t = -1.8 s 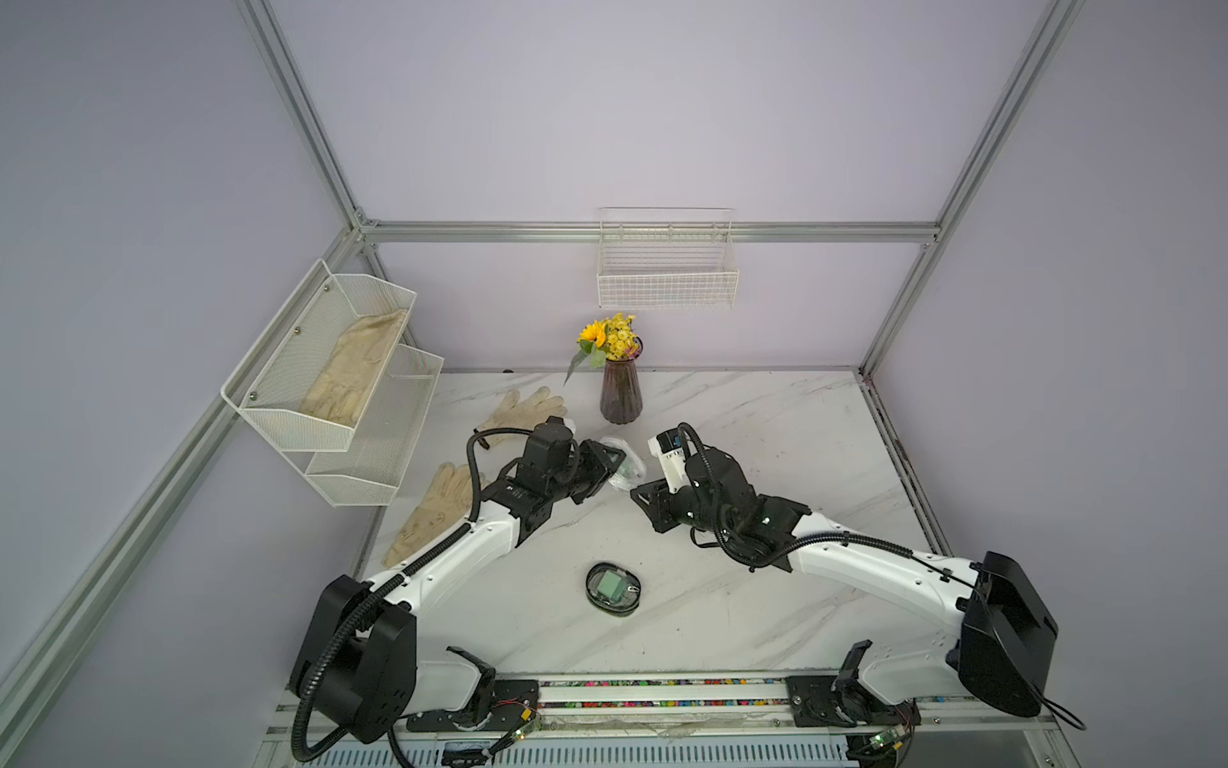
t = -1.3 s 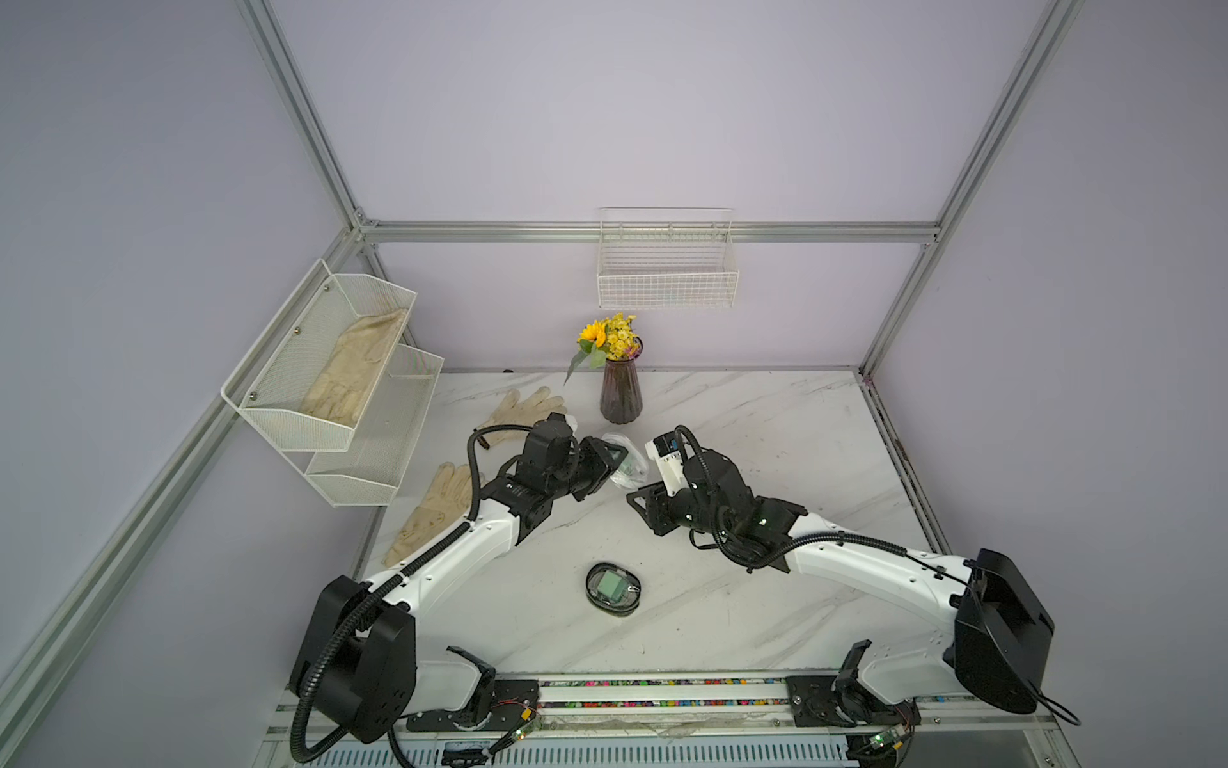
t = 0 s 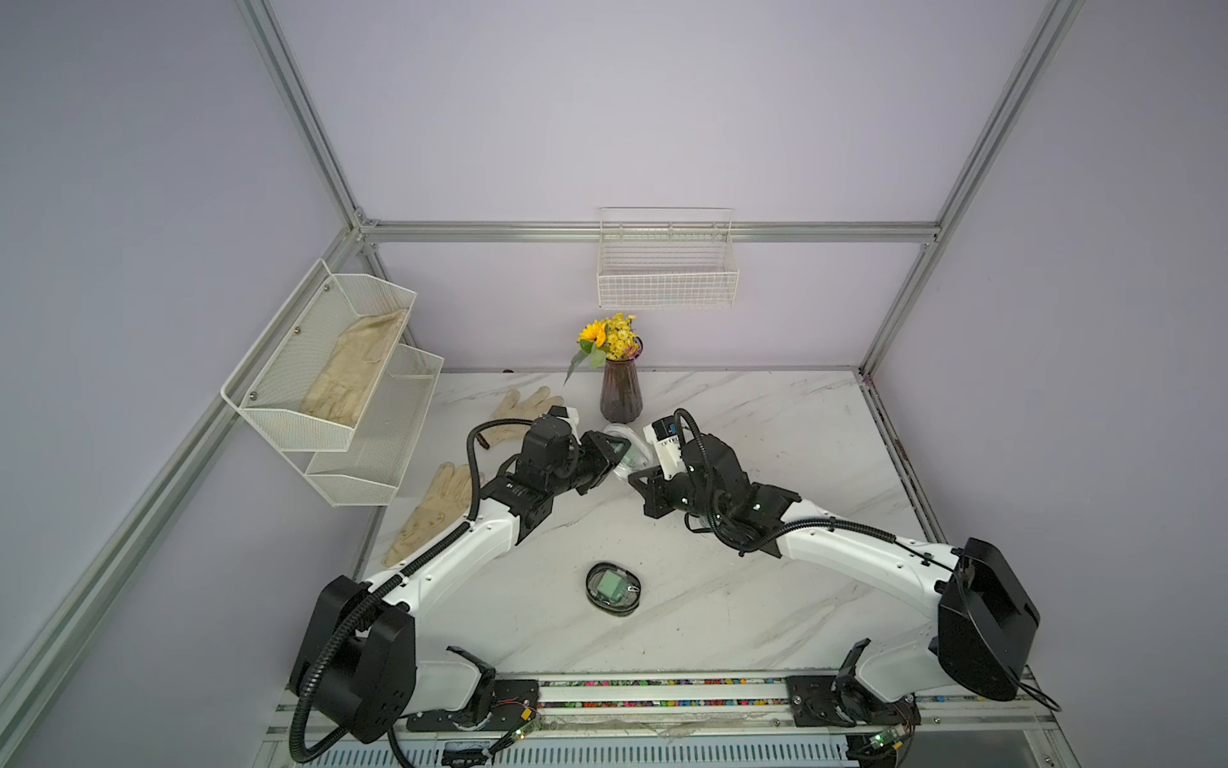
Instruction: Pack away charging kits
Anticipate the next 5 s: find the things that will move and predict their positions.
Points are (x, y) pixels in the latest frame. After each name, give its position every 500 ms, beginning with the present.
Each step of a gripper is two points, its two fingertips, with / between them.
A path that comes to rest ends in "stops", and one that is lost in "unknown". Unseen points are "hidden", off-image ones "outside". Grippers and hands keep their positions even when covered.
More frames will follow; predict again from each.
clear zip pouch with green charger: (626, 453) (624, 454) (624, 452) (624, 446) (620, 455) (637, 480) (652, 501) (652, 511) (651, 495) (656, 468) (658, 462)
robot's left gripper: (620, 454)/(629, 444) (619, 457)/(627, 448) (618, 453)/(625, 445) (622, 447)/(626, 441) (619, 460)/(624, 456) (620, 472)/(625, 470) (652, 502)/(655, 504) (654, 511)/(656, 514) (653, 494)/(657, 499) (657, 464)/(664, 463) (660, 454)/(664, 450)
robot's right gripper: (630, 478)/(632, 477) (640, 485)/(641, 484) (650, 479)/(651, 478) (654, 471)/(655, 470) (657, 471)/(658, 470) (649, 481)/(670, 457) (651, 488)/(663, 472) (656, 497)/(657, 496) (657, 485)/(658, 485) (678, 454)/(678, 454) (673, 456)/(673, 457)

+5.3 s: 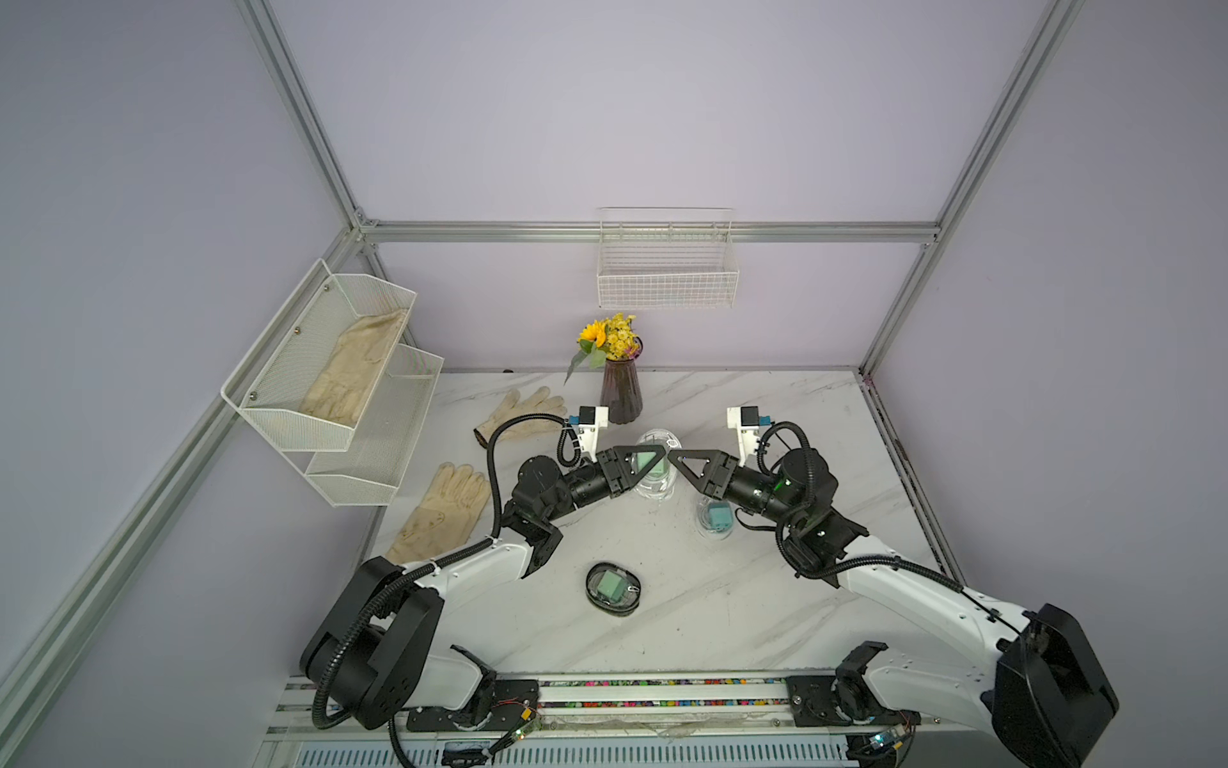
clear zip pouch with green charger: (656, 465) (635, 455) (630, 459) (626, 463) (626, 463) (625, 462) (615, 459) (612, 463) (616, 463) (620, 480) (641, 510)
robot's left gripper: (661, 454)/(663, 451) (639, 450)/(642, 441) (626, 455)/(630, 446) (625, 457)/(630, 447) (626, 456)/(630, 447) (625, 456)/(630, 446) (615, 454)/(620, 446) (616, 458)/(622, 451) (622, 455)/(627, 452) (629, 472)/(633, 472) (649, 501)/(652, 502)
robot's right gripper: (669, 455)/(673, 457) (643, 481)/(650, 477) (642, 491)/(651, 486) (635, 501)/(643, 496) (637, 497)/(638, 496) (643, 496)/(644, 495) (634, 498)/(635, 497) (640, 494)/(641, 493) (650, 456)/(651, 455) (643, 451)/(644, 450) (687, 436)/(714, 416)

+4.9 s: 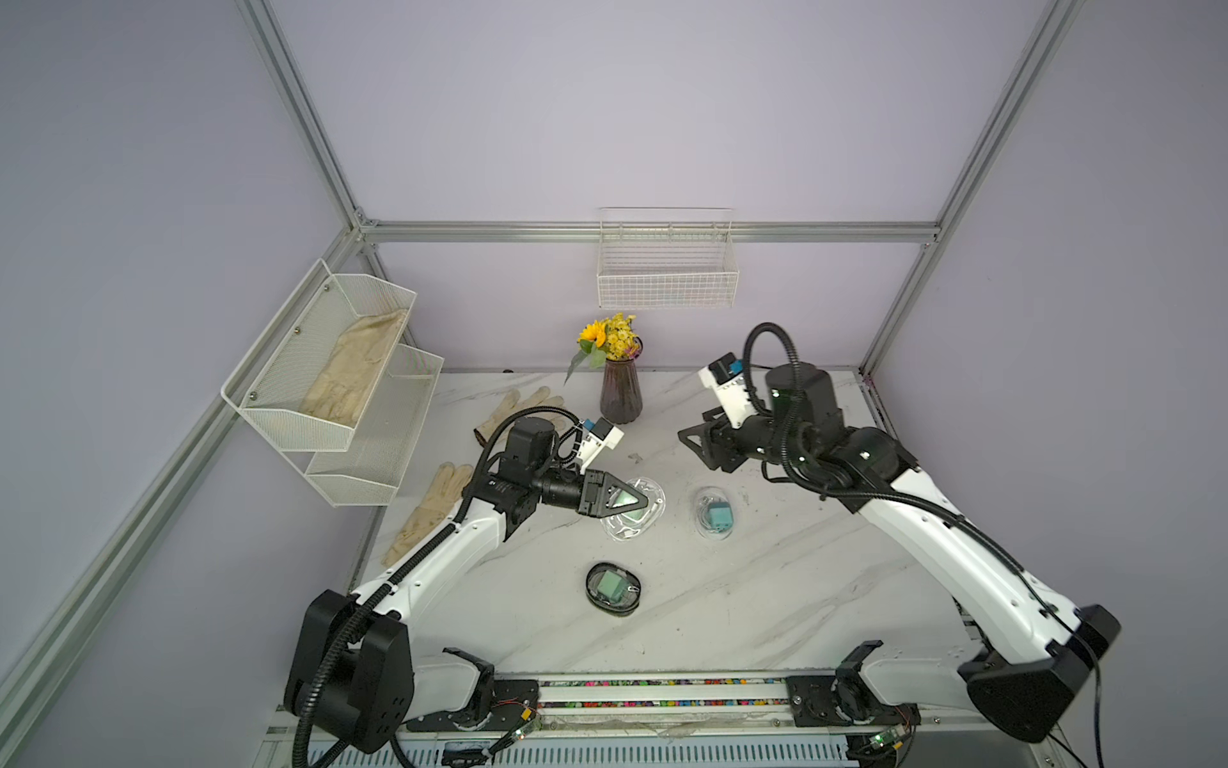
clear zip pouch with green charger: (635, 509) (652, 514) (651, 517) (651, 498) (657, 471) (665, 462) (667, 455) (658, 452) (649, 453) stops
robot's left gripper: (643, 501)/(646, 501) (664, 509)/(667, 512) (662, 513)/(666, 516) (659, 498)/(669, 505) (653, 465)/(674, 463) (663, 441)/(670, 436) (663, 432)/(663, 429) (650, 433)/(647, 427) stops
robot's right gripper: (676, 438)/(700, 420) (669, 481)/(686, 463) (671, 507)/(673, 501) (672, 497)/(672, 496) (687, 463)/(687, 463) (684, 458)/(684, 458) (683, 452)/(683, 453) (692, 436)/(701, 433) (653, 486)/(669, 476) (664, 480)/(679, 471) (665, 478)/(666, 477)

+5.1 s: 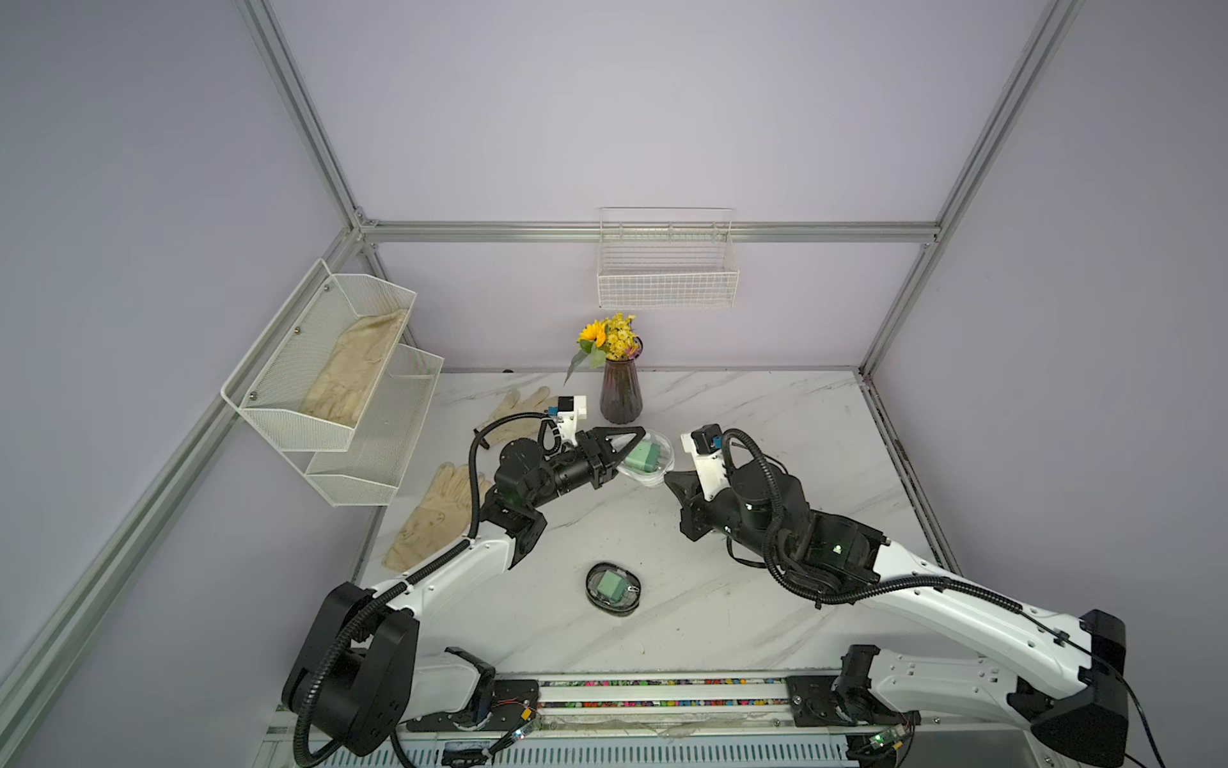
clear zip pouch with green charger: (645, 457) (641, 459) (638, 460) (635, 459) (628, 460) (622, 461) (608, 472) stops
robot's left gripper: (642, 439)/(643, 432) (637, 439)/(638, 432) (635, 440)/(637, 433) (634, 440)/(635, 433) (632, 440)/(633, 434) (621, 439)/(623, 434) (609, 448)/(611, 446) stops
robot's right gripper: (666, 478)/(668, 477) (668, 477)/(671, 475) (653, 492)/(667, 480) (654, 486)/(655, 485) (663, 475)/(665, 474) (663, 470)/(665, 469) (654, 475)/(660, 468) (637, 510)/(647, 491) (632, 508)/(641, 493) (641, 494)/(642, 493) (653, 473)/(654, 471)

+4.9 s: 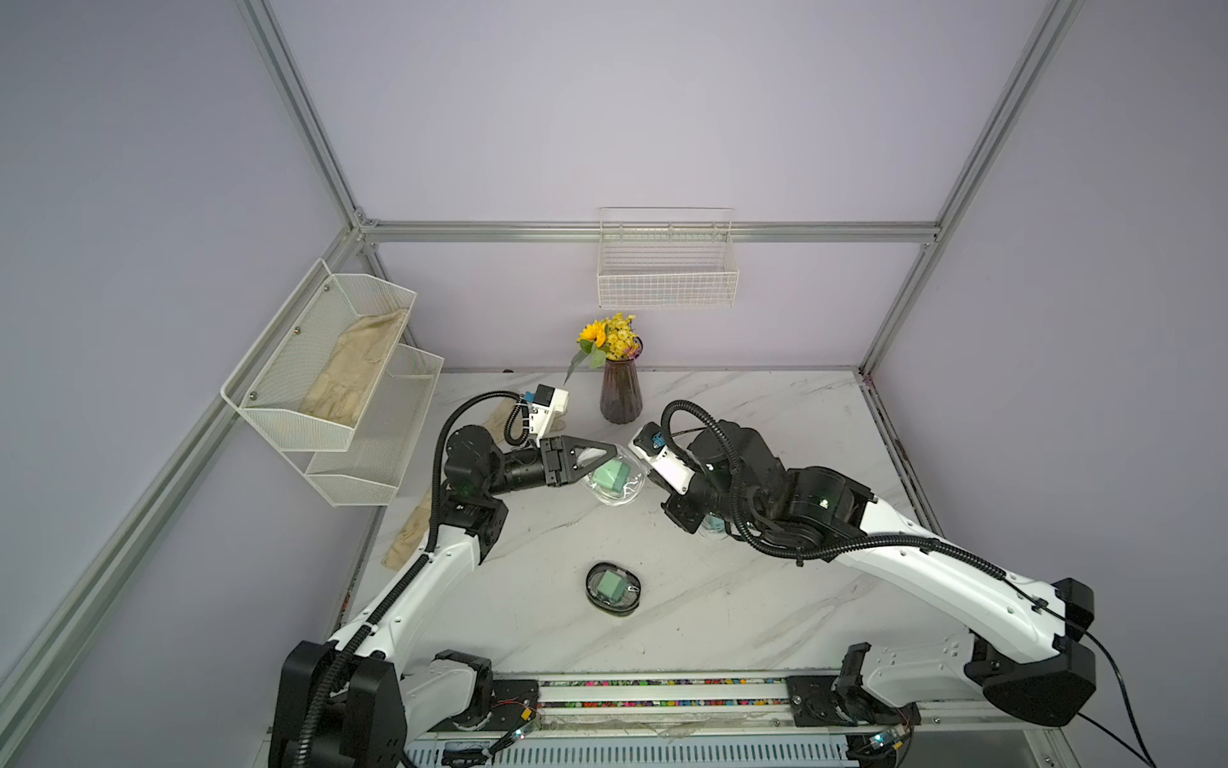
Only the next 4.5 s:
clear zip pouch with green charger: (614, 478) (613, 490) (629, 501) (647, 513) (637, 501) (608, 485) (585, 491) stops
robot's left gripper: (614, 454)/(615, 452) (615, 463)/(615, 463) (633, 483)/(635, 487) (641, 507)/(641, 508) (633, 487)/(634, 487) (599, 483)/(600, 482) (551, 521)/(585, 494) (488, 471)/(537, 458) (469, 473)/(516, 469) (464, 469)/(512, 463)
robot's right gripper: (652, 475)/(653, 473) (641, 487)/(642, 485) (657, 496)/(658, 494) (658, 481)/(659, 479) (663, 452)/(688, 422) (667, 448)/(711, 424) (736, 403)/(784, 398) (789, 421)/(837, 424) (782, 453)/(825, 458) (778, 440)/(820, 442)

